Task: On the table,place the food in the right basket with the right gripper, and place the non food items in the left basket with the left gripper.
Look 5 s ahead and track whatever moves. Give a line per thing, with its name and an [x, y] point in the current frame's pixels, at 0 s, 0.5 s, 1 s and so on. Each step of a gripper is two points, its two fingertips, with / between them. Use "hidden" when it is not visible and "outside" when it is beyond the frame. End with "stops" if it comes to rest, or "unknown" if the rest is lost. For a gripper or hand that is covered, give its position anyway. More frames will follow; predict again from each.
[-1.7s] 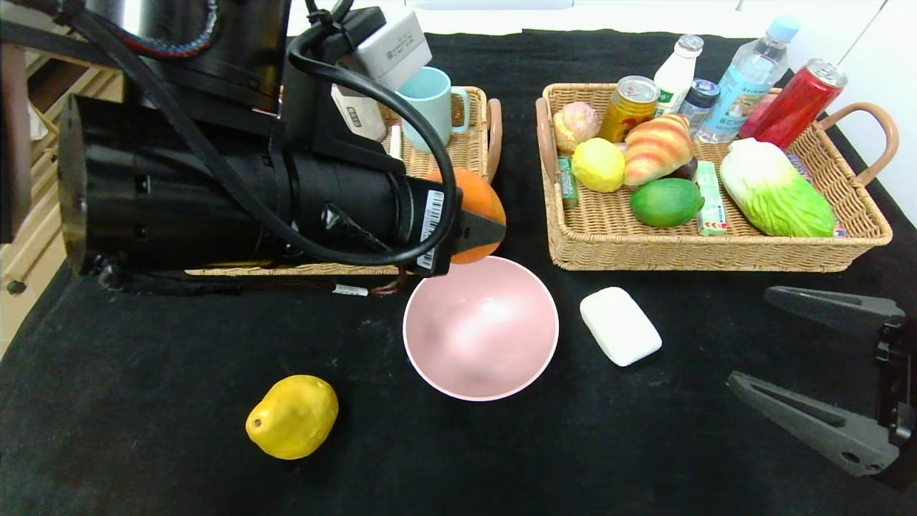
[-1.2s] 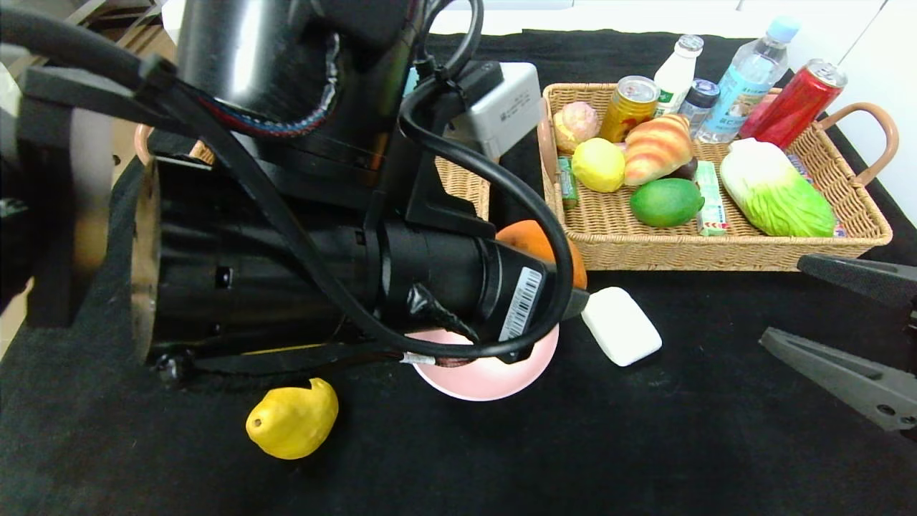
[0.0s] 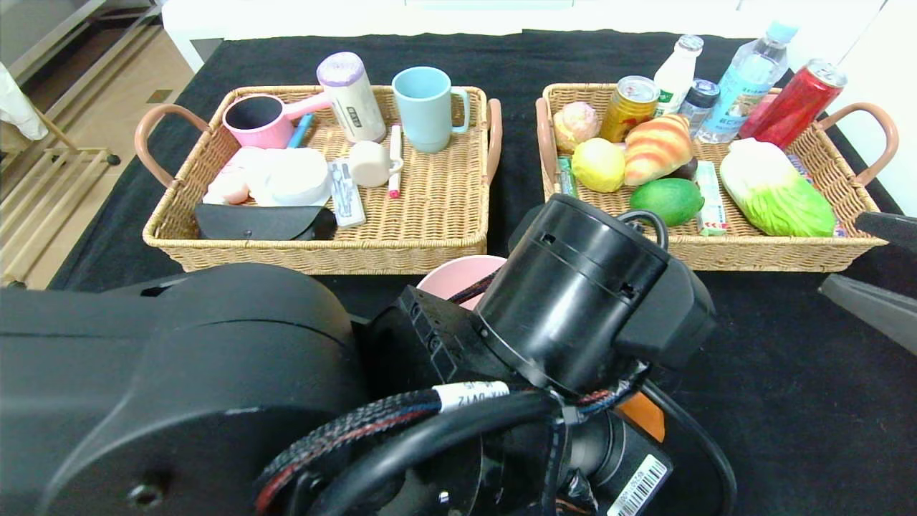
orange: [619, 423] [625, 425] [630, 428] [635, 430] [638, 431] hidden hidden hidden hidden [638, 431] [638, 431]
robot's left gripper: [593, 397]/[660, 453] [595, 387]/[660, 439] [599, 396]/[660, 447] [597, 401]/[656, 450] [593, 399]/[666, 462] [593, 395]/[678, 470] [593, 394]/[688, 477] [589, 379]/[695, 468] [600, 344]/[726, 434] [538, 291]/[648, 352] [450, 249]/[547, 291]
robot's right gripper: [844, 285]/[866, 224] [862, 263]/[888, 209] [878, 248]/[906, 198] [883, 249]/[910, 199] [883, 250]/[909, 200] [885, 249]/[911, 199] [896, 242]/outside [901, 237]/outside [895, 241]/outside [886, 244]/[912, 200] [881, 249]/[906, 204]

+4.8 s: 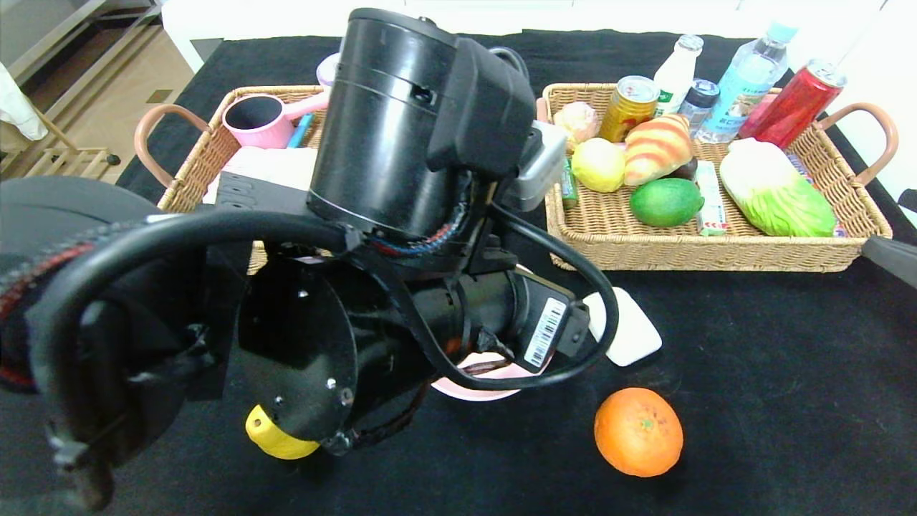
pink bowl: [480, 328] [480, 328] [480, 328] [480, 328] [480, 328] [488, 333] [495, 338] [495, 340] [496, 349] [495, 307] [474, 235]
robot's left gripper: [481, 258]/[581, 305] [415, 262]/[508, 303] [385, 289]/[470, 323] [399, 303]/[480, 333] [410, 313]/[477, 339] [438, 323]/[445, 326] [437, 327]/[445, 330] [437, 328]/[446, 331] [447, 322]/[455, 325] [441, 280]/[450, 282] [418, 215]/[427, 216]
robot's right gripper: [882, 247]/[908, 203] [879, 251]/[904, 205] [879, 251]/[903, 205] [878, 252]/[903, 206] [878, 252]/[902, 207] [875, 256]/[899, 209] [870, 261]/[894, 212] stops

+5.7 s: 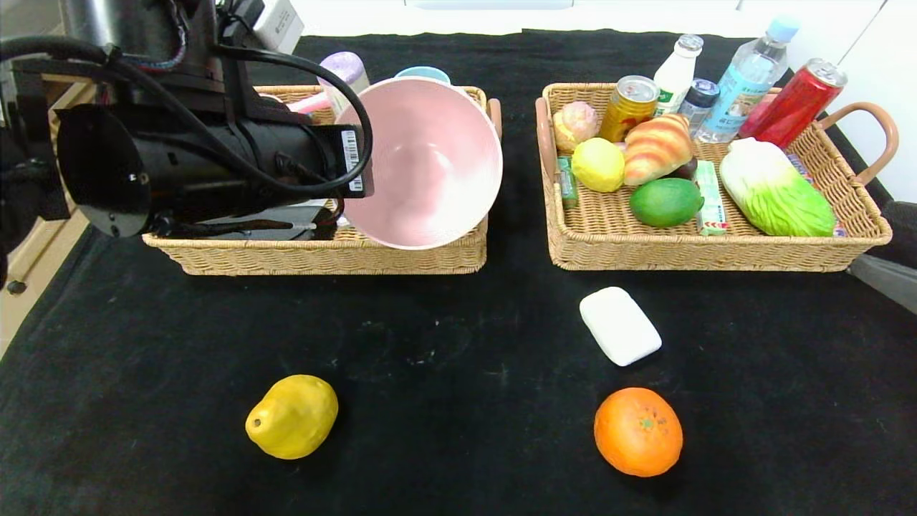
pink bowl: [414, 162] [406, 145] [410, 139] [413, 147] [423, 173] stops
robot's left gripper: [361, 158]/[369, 158] [359, 145]/[367, 144] [364, 142]/[371, 142] [365, 147]/[372, 147] [347, 149]/[393, 145] [327, 142]/[395, 137] [311, 176]/[394, 178] [280, 277]/[368, 295] [249, 376]/[335, 409] [259, 410]/[341, 446] [269, 408]/[349, 441]

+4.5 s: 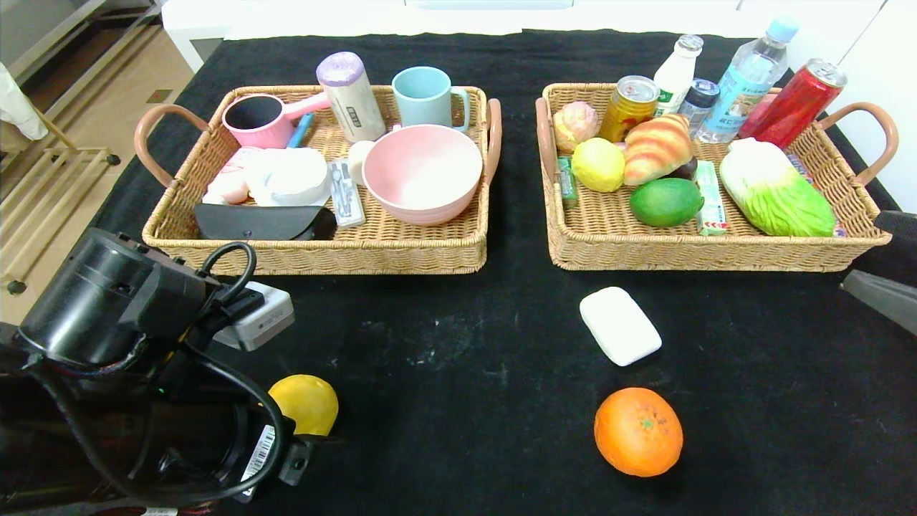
yellow pear: [292, 416] [297, 415] [301, 415] [304, 410] [307, 397] [332, 367] [418, 331] [489, 332] [523, 344] stops
robot's left gripper: [258, 409]/[340, 445] [268, 408]/[349, 441] [284, 418]/[338, 441] [288, 420]/[335, 440] [287, 419]/[334, 439] [318, 371]/[366, 392] [404, 334]/[453, 357] [474, 334]/[522, 360] [502, 347]/[549, 374] stops
robot's right gripper: [864, 283]/[884, 225] [864, 283]/[884, 225] [864, 283]/[883, 225] [862, 285]/[881, 227] [859, 291]/[876, 230] [860, 294]/[877, 231] [862, 294]/[878, 231] [863, 295]/[879, 231] [861, 297]/[877, 233] [856, 304]/[872, 237] [854, 307]/[869, 240]

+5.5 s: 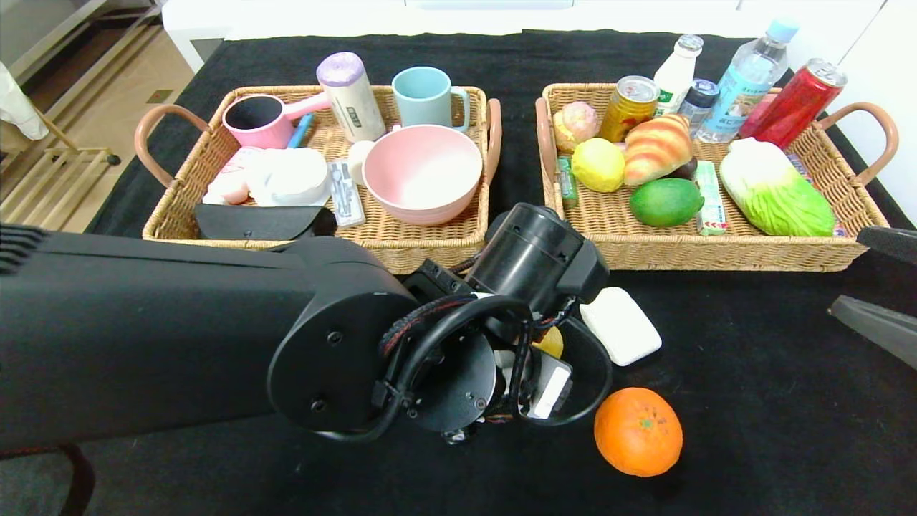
robot's left gripper: [494, 341]/[562, 380] [482, 334]/[563, 381] [446, 358]/[539, 427] [425, 343]/[513, 423] [396, 341]/[475, 423] [379, 327]/[460, 406] [376, 326]/[457, 409] [371, 323]/[453, 408] stops
robot's right gripper: [852, 309]/[866, 240] [847, 311]/[861, 244] [833, 334]/[842, 272] [810, 361]/[823, 291] [760, 339]/[798, 286] [682, 353]/[750, 320] [633, 392]/[720, 378] [591, 410]/[687, 403] [582, 420]/[677, 417] [579, 430]/[672, 427] [591, 434]/[659, 431]

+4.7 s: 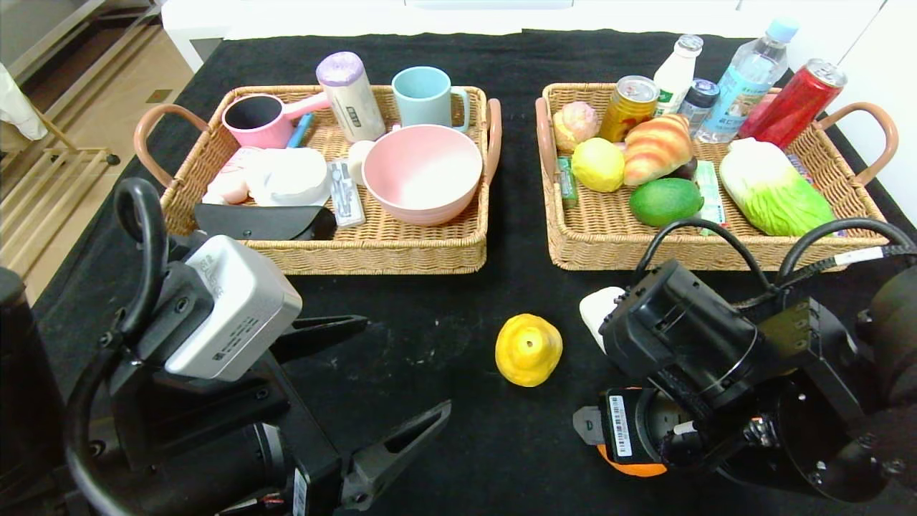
orange: [638, 431] [638, 432] [639, 433] [643, 435] [656, 427] [691, 376] [710, 291] [721, 226] [738, 172] [743, 156] [738, 183]
robot's right gripper: [578, 431]/[671, 428] [591, 434]/[657, 432] [591, 438]/[657, 435] [592, 442]/[657, 438] [602, 431]/[669, 425] [640, 380]/[705, 372] [659, 277]/[720, 274] [662, 212]/[722, 213] [694, 157]/[753, 160] stops

